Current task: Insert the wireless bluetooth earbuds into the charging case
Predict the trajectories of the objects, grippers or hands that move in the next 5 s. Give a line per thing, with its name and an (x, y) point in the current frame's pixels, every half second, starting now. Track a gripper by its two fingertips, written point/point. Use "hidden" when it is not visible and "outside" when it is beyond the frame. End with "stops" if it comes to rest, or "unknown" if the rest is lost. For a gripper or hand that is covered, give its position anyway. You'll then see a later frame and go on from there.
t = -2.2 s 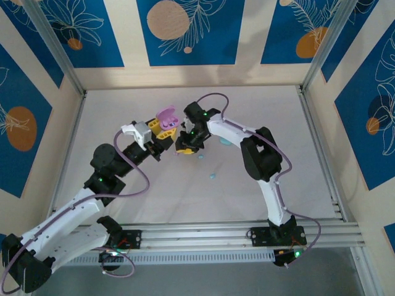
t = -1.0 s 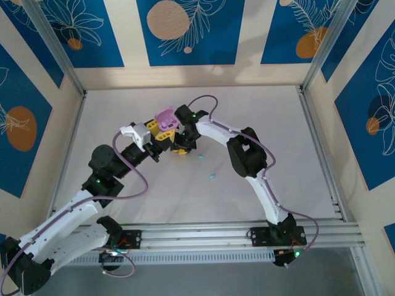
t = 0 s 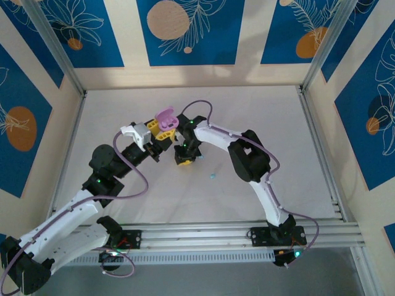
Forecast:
pink earbud: hidden (182, 165) (179, 162) (178, 162) (178, 162) (178, 163) (187, 170) (192, 175) stops
robot's right gripper: (180, 164)/(184, 163) (186, 167)/(190, 166) (185, 165)/(191, 164) (175, 159)/(182, 159) (175, 160)/(181, 159) (174, 162)/(178, 161) (184, 173)/(188, 171) (188, 175)/(193, 172) (189, 177)/(195, 174) (190, 174)/(196, 171) (187, 175)/(192, 172)

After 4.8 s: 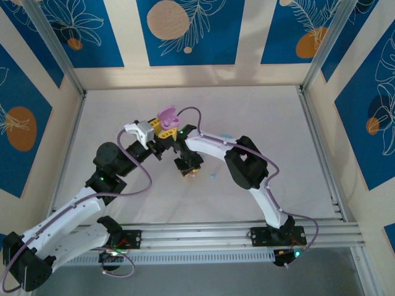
pink charging case: (168, 118) (168, 118) (168, 118) (170, 118) (176, 121) (184, 126) (188, 128) stops
pink earbud: (192, 175) (192, 175) (193, 175) (200, 155) (203, 143) (204, 135) (203, 131) (200, 131) (197, 130) stops
robot's left gripper: (169, 121)/(175, 127) (169, 121)/(175, 127) (169, 121)/(175, 127) (169, 120)/(175, 127) (174, 120)/(180, 127) (182, 127)/(188, 133) (189, 130)/(193, 137) stops
robot's right gripper: (188, 174)/(193, 172) (188, 174)/(192, 172) (189, 175)/(193, 173) (194, 164)/(197, 163) (203, 130)/(205, 132) (204, 125)/(205, 127) (199, 126)/(200, 128) (196, 125)/(197, 127) (194, 125)/(196, 126) stops

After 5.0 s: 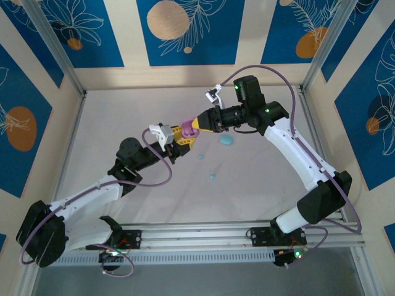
pink charging case: (189, 129) (189, 129) (190, 128) (190, 127) (192, 130) (191, 130) (191, 129) (194, 128) (199, 131) (206, 139) (204, 137)
robot's left gripper: (190, 131)/(194, 137) (190, 131)/(194, 138) (189, 130)/(194, 137) (190, 129)/(194, 136) (190, 129)/(194, 136) (191, 129)/(195, 136) (192, 127)/(197, 134) (191, 126)/(198, 138) (180, 120)/(192, 136) (167, 119)/(186, 134) (155, 129)/(177, 133)
robot's right gripper: (192, 126)/(194, 127) (192, 125)/(196, 126) (200, 120)/(205, 121) (193, 111)/(200, 113) (190, 120)/(197, 123) (193, 129)/(197, 133) (190, 129)/(191, 131) (191, 130)/(192, 132) (201, 127)/(204, 129) (203, 137)/(207, 139) (202, 135)/(205, 137)

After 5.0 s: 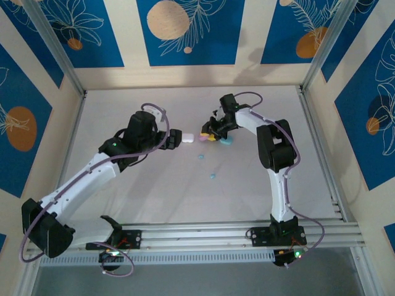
blue charging case: (226, 140) (226, 140) (226, 141) (226, 142) (226, 144) (226, 144) (226, 144) hidden (218, 134) (214, 135) (212, 134)
robot's left gripper: (155, 129)/(177, 133) (153, 124)/(175, 128) (173, 136)/(193, 138) (180, 139)/(198, 140) (180, 139)/(198, 140) (180, 138)/(198, 140) (180, 138)/(198, 140) (168, 127)/(188, 130) (176, 124)/(194, 128) (186, 125)/(200, 130) (199, 129)/(209, 133)
robot's right gripper: (202, 135)/(205, 137) (202, 138)/(208, 142) (210, 130)/(220, 132) (224, 132)/(233, 134) (221, 140)/(229, 141) (218, 146)/(231, 144) (223, 147)/(231, 146) (219, 139)/(226, 136) (213, 138)/(219, 132) (209, 140)/(215, 134) (206, 140)/(211, 132)

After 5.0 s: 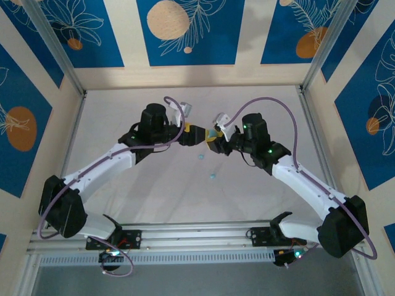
blue charging case: (212, 134) (210, 134) (210, 133) (210, 133) (211, 131) (211, 130) (210, 130) (209, 130) (209, 130) (206, 133) (202, 139)
robot's left gripper: (199, 129)/(209, 133) (205, 130)/(213, 132) (210, 133)/(214, 134) (208, 126)/(211, 127) (208, 125)/(211, 125) (209, 125)/(211, 125) (208, 124)/(211, 124) (208, 124)/(211, 124) (206, 124)/(211, 124) (193, 131)/(200, 141) (197, 137)/(201, 148)
robot's right gripper: (206, 140)/(212, 132) (204, 141)/(209, 133) (204, 140)/(209, 133) (212, 145)/(221, 133) (211, 138)/(220, 124) (209, 136)/(216, 124) (209, 136)/(215, 125) (208, 136)/(214, 125) (208, 134)/(212, 127) (207, 138)/(208, 131) (204, 147)/(204, 139)

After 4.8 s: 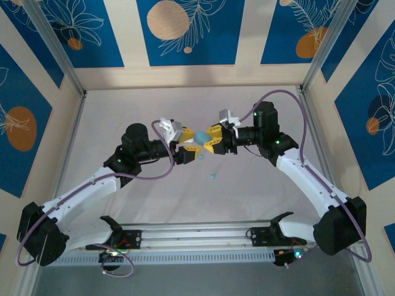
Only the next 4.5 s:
blue charging case: (202, 138) (202, 140) (202, 140) (201, 140) (201, 142) (202, 139) (201, 137) (200, 134) (198, 131) (197, 126)
robot's left gripper: (196, 135)/(200, 147) (199, 138)/(201, 147) (200, 140)/(202, 146) (200, 138)/(203, 149) (200, 141)/(202, 150) (200, 140)/(202, 147) (200, 143)/(202, 150) (199, 137)/(201, 144) (197, 131)/(199, 137) (194, 125)/(198, 132)
robot's right gripper: (205, 144)/(205, 136) (204, 147)/(203, 139) (205, 146)/(205, 138) (203, 146)/(203, 139) (203, 149)/(203, 141) (205, 145)/(205, 136) (208, 137)/(208, 126) (207, 134)/(208, 123) (205, 136)/(206, 124) (200, 126)/(201, 125)

